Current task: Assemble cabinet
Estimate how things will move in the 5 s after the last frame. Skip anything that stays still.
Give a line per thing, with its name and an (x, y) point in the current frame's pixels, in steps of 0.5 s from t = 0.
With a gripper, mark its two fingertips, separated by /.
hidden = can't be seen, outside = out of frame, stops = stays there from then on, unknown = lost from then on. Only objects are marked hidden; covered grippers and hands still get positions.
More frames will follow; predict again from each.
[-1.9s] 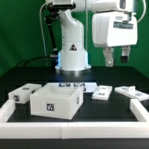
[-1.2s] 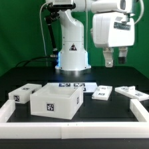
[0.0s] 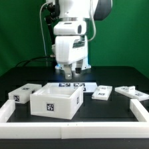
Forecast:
white cabinet body: (57, 101) (57, 101) (57, 101) (57, 101) (58, 100) (57, 99) (57, 99) (61, 103) (67, 106) (87, 108) (108, 111)
gripper: (71, 78)/(78, 73) (63, 82)/(71, 76) (68, 92)/(76, 85) (69, 97)/(77, 90) (72, 95)/(76, 92) (74, 94)/(74, 93) (74, 94)/(74, 93) (72, 97)/(72, 96) (73, 97)/(73, 97) (93, 99)/(93, 98) (113, 102)/(113, 101)

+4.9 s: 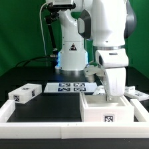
white cabinet body: (105, 110) (118, 112) stops
gripper: (110, 101)/(110, 101) (122, 102)/(121, 102) (122, 104)/(120, 100) (124, 108)/(118, 98) (124, 94)/(117, 86) (132, 82)/(123, 77) (136, 87)/(127, 80) (137, 88)/(123, 83) (138, 88)/(123, 83) (139, 90)/(124, 85) (137, 94)/(124, 88)

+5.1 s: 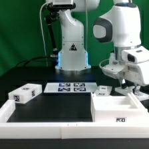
white cabinet door with handle: (132, 93) (131, 92) (129, 92) (120, 85) (116, 83) (115, 86) (114, 86) (115, 87) (116, 87) (117, 88) (116, 89)
gripper: (136, 93)/(125, 89) (131, 91)/(129, 91) (129, 91)/(128, 90) (117, 82)/(116, 81) (115, 81)/(115, 80) (114, 83)/(113, 82) (112, 86)/(111, 85) (111, 86)/(111, 85) (115, 85)/(115, 84) (115, 85)/(115, 85) (115, 86)/(114, 86)

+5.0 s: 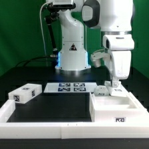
white cabinet door with handle: (116, 89) (119, 93) (120, 94) (123, 98) (125, 101) stops
gripper: (115, 86)/(114, 86) (118, 90)/(117, 89) (119, 93)/(119, 92) (121, 95)/(120, 95) (123, 100)/(123, 99) (124, 101)/(122, 99) (126, 104)/(119, 95) (121, 88)/(113, 80) (109, 80)/(107, 75) (106, 82)/(106, 77) (101, 87)/(104, 81)

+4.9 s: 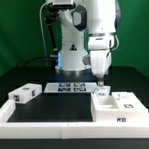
white cabinet door with handle: (102, 93) (102, 93) (102, 93) (101, 90) (100, 88) (100, 86) (101, 86) (102, 86) (101, 87) stops
gripper: (102, 86)/(105, 80) (102, 92)/(105, 86) (103, 91)/(104, 89) (103, 90)/(103, 90) (101, 85)/(102, 84) (101, 84)/(101, 83) (102, 83)/(103, 83) (104, 83)/(104, 83) (102, 85)/(102, 84) (100, 86)/(100, 85) (102, 85)/(102, 85)

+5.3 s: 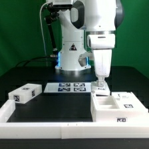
white cabinet door with handle: (100, 88) (100, 89) (101, 89) (101, 89) (102, 90) (102, 91) (102, 93) (102, 94) (103, 97) (105, 101) (106, 102)
gripper: (101, 86)/(101, 85) (101, 86)/(101, 86) (102, 87)/(101, 86) (102, 87)/(102, 86) (103, 87)/(102, 86) (102, 89)/(102, 88) (102, 91)/(102, 90) (102, 91)/(102, 90) (103, 94)/(103, 93) (106, 99)/(106, 99) (107, 100)/(106, 99)

